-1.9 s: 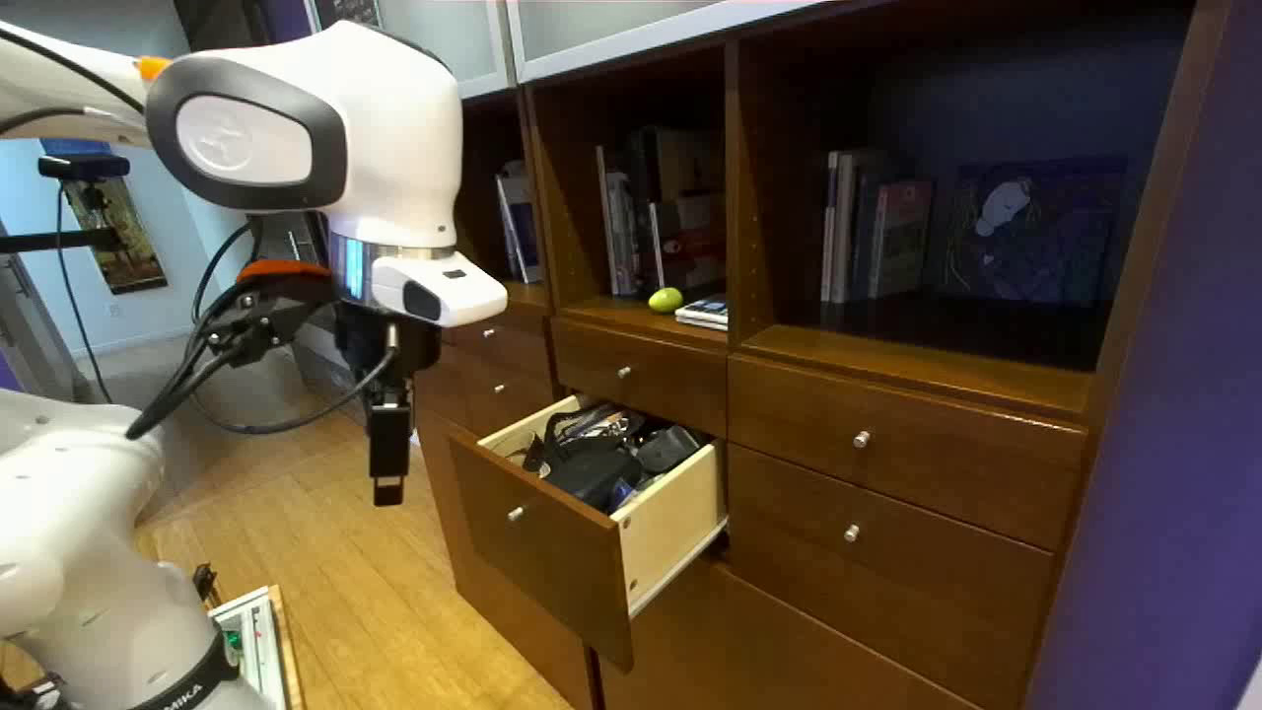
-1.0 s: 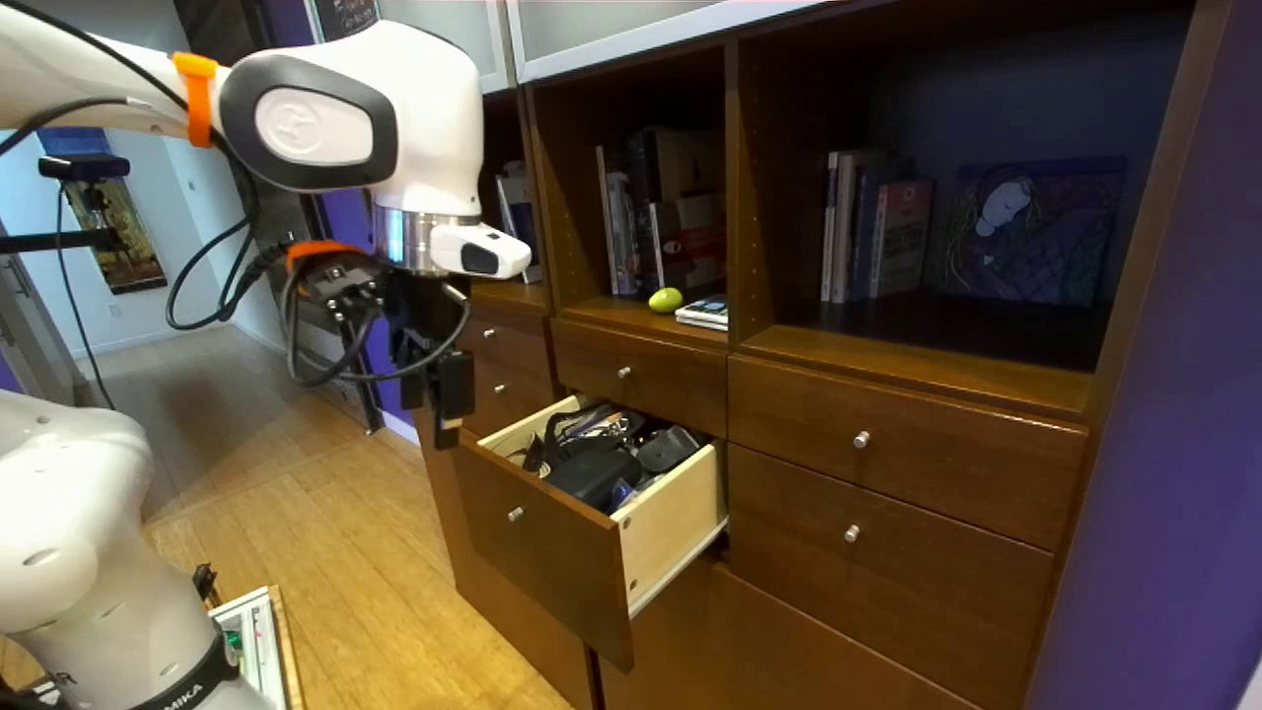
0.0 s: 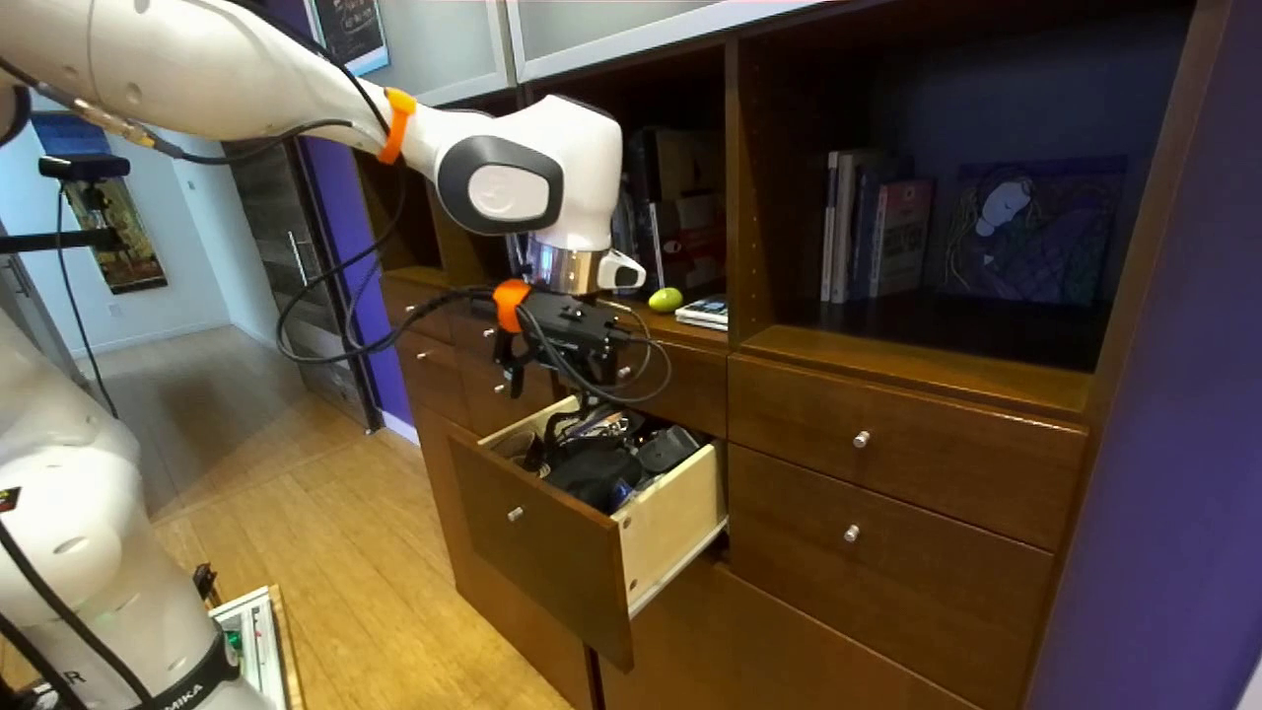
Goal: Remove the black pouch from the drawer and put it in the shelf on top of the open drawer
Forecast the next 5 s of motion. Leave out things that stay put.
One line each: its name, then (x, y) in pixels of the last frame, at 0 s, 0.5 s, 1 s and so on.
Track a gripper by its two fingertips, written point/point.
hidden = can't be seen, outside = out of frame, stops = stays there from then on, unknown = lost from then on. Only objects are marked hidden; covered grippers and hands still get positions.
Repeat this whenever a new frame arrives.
black pouch: (590, 477) (590, 477) (590, 477) (590, 477) (587, 478) (581, 475) (574, 467) (569, 462) (550, 444) (538, 362) (564, 325)
gripper: (583, 418)/(520, 399) (592, 423)/(530, 403) (623, 445)/(563, 423) (651, 469)/(593, 446) (647, 485)/(590, 461) (629, 479)/(574, 450) (620, 466)/(570, 439) (611, 459)/(580, 442) (593, 425)/(566, 407) (580, 357)/(559, 333) (604, 325)/(585, 298)

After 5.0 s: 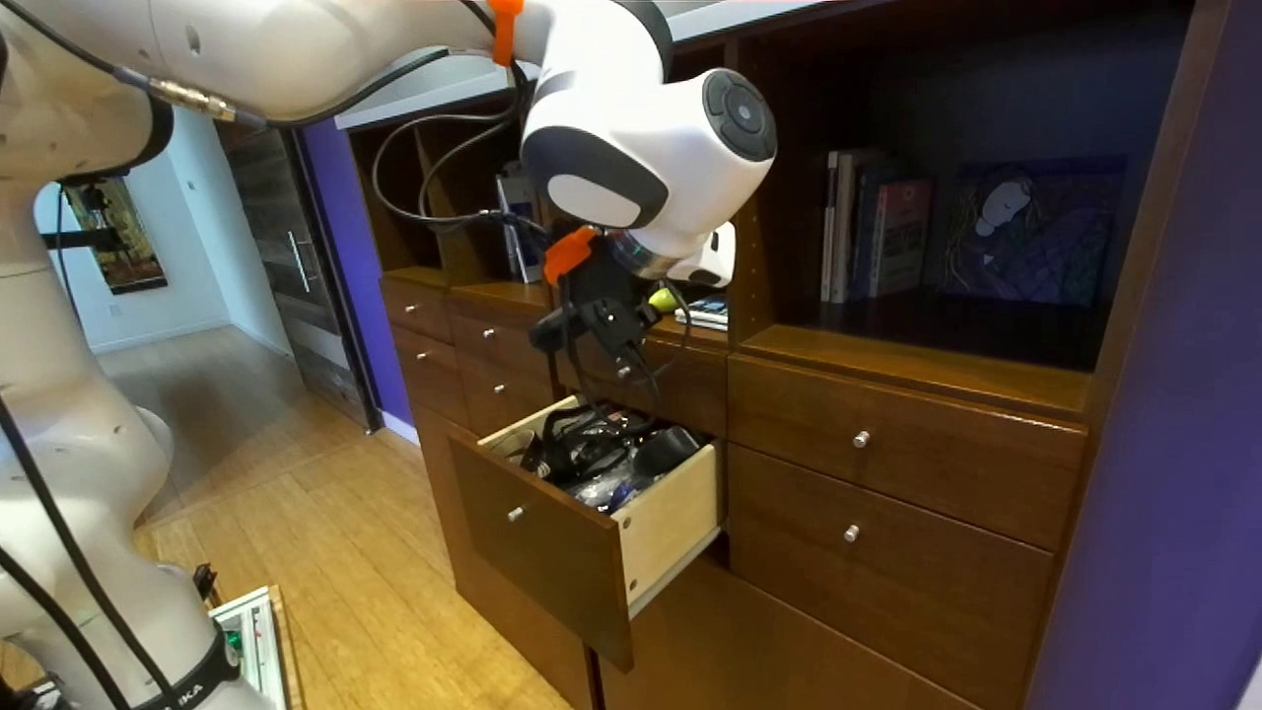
black pouch: (564, 325) (598, 305) (632, 285) (656, 281) (674, 280) hidden hidden hidden hidden hidden hidden
gripper: (604, 325)/(585, 298) (624, 322)/(607, 295) (666, 292)/(658, 262) (714, 303)/(713, 271) (714, 300)/(716, 268) stops

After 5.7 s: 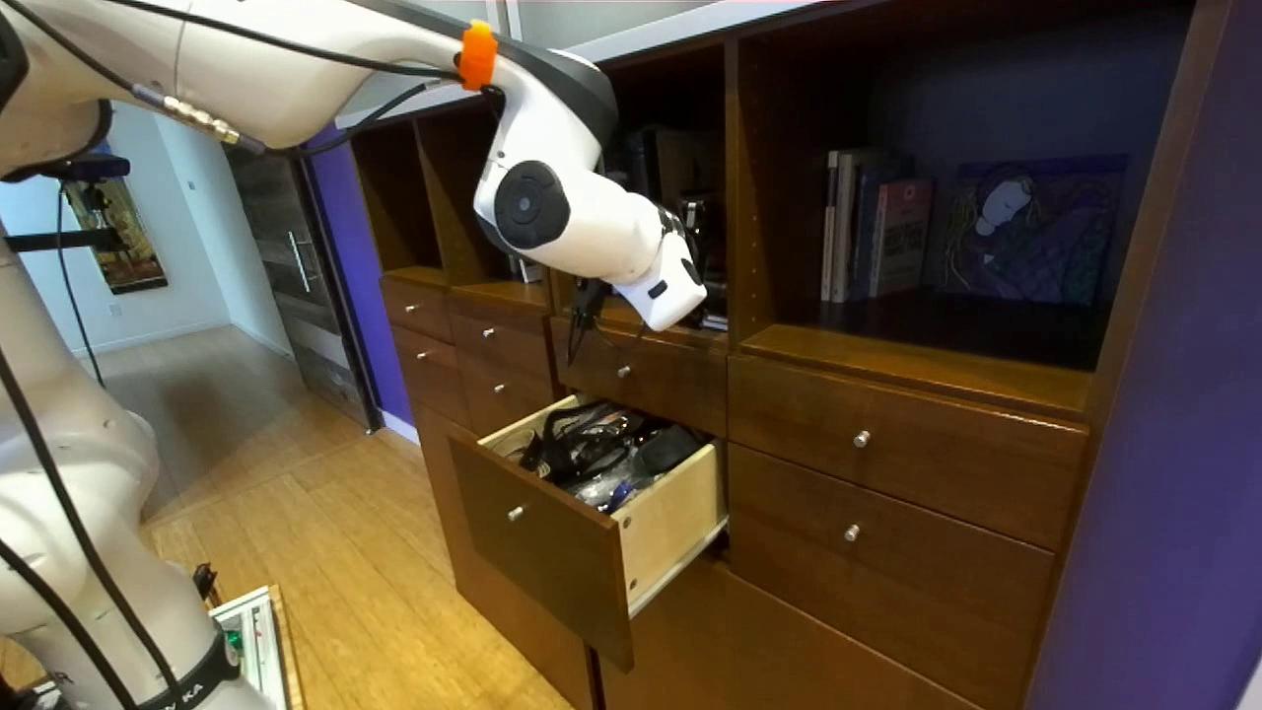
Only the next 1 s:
gripper: (713, 310)/(727, 246) (698, 334)/(706, 272) (639, 336)/(637, 274)

